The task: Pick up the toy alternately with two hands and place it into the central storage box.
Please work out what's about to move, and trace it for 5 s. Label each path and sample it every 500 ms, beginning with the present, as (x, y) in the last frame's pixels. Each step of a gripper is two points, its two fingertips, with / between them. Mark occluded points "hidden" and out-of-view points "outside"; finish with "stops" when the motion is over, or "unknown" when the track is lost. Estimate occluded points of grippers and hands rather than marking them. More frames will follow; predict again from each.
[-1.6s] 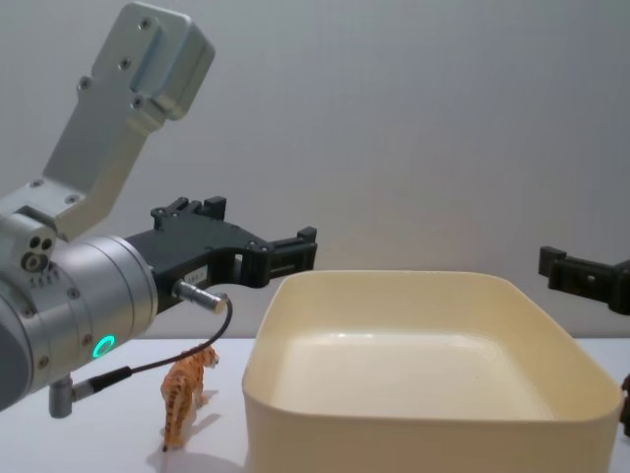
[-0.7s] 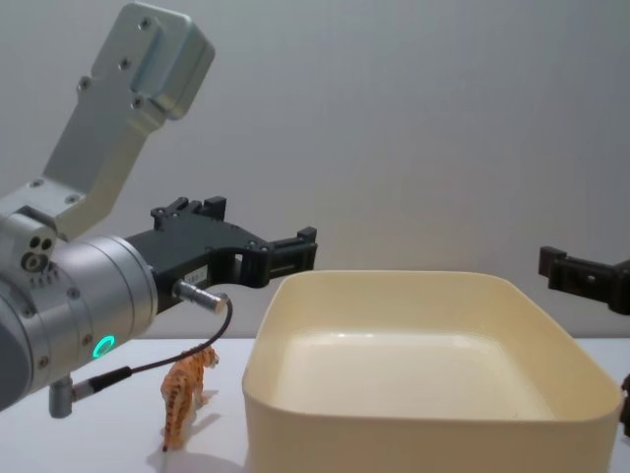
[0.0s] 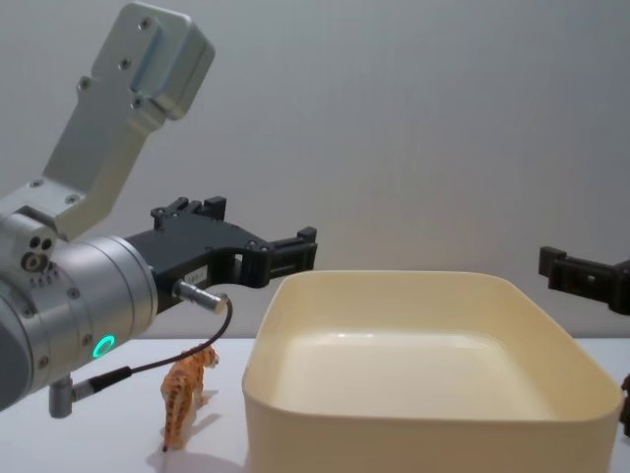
black toy panther: (628, 405) (628, 405) (628, 405) (628, 405) (628, 405) (628, 405) (628, 403) (628, 400) (601, 312) (558, 198) (494, 225)
right gripper: (545, 260)/(628, 254) (545, 261)/(628, 255) (556, 268)/(628, 262) (592, 301)/(628, 296) (623, 335)/(628, 330) outside outside outside outside (551, 203)/(573, 199) (492, 230)/(512, 226)

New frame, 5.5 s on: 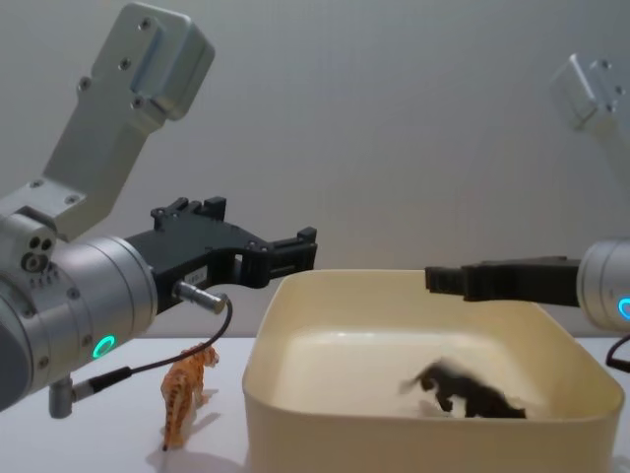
black toy panther: (467, 395) (452, 410) (441, 422) stops
yellow toy sheep: hidden hidden hidden hidden hidden hidden hidden (628, 305) (586, 256) (520, 240) (487, 314)
right gripper: (430, 280)/(486, 272) (501, 256)/(557, 251) (558, 237)/(614, 235) outside outside outside outside outside (540, 238)/(561, 236) (503, 254)/(523, 251) (454, 278)/(486, 271)

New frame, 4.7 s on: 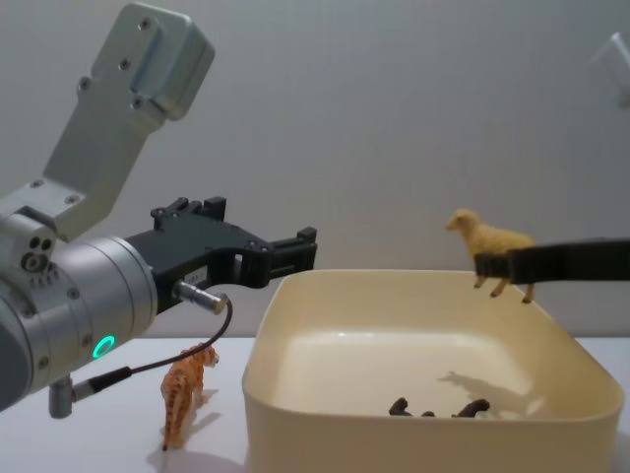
yellow toy sheep: (495, 250) (481, 357) (475, 399) stops
orange toy tiger: (186, 390) (186, 390) (186, 390) (186, 390) (186, 390) (186, 390) (186, 390) (186, 390) (186, 390) (195, 378) (206, 364)
left gripper: (217, 208)/(308, 239) (217, 208)/(308, 239) (217, 208)/(308, 239) (217, 208)/(308, 239) (193, 226)/(286, 256) (145, 269)/(238, 293) (117, 312)/(206, 333) (131, 345)/(213, 366) (139, 363)/(214, 382) (162, 359)/(217, 373) (190, 350)/(221, 359)
right gripper: (478, 265)/(498, 261) (438, 286)/(478, 277) (450, 276)/(501, 268) (494, 257)/(550, 249) (512, 249)/(571, 241) (518, 246)/(577, 238) stops

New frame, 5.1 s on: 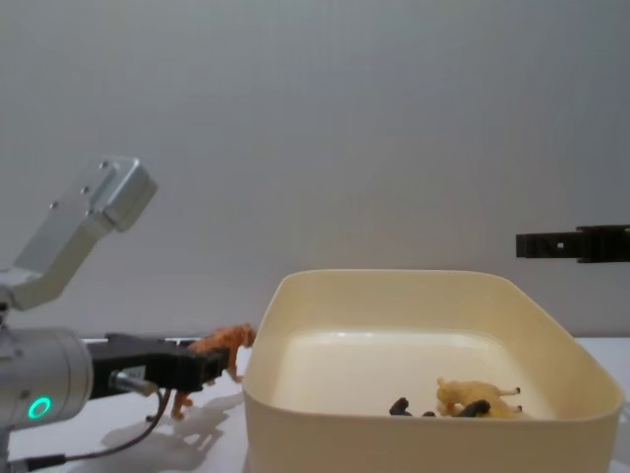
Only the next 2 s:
black toy panther: (441, 422) (449, 422) (449, 422) (449, 422) (458, 424)
orange toy tiger: (209, 361) (230, 303) (255, 263) (317, 247) (366, 368)
left gripper: (195, 348)/(222, 357) (216, 290)/(243, 302) (240, 249)/(269, 261) (301, 231)/(330, 245) (346, 223)/(393, 247)

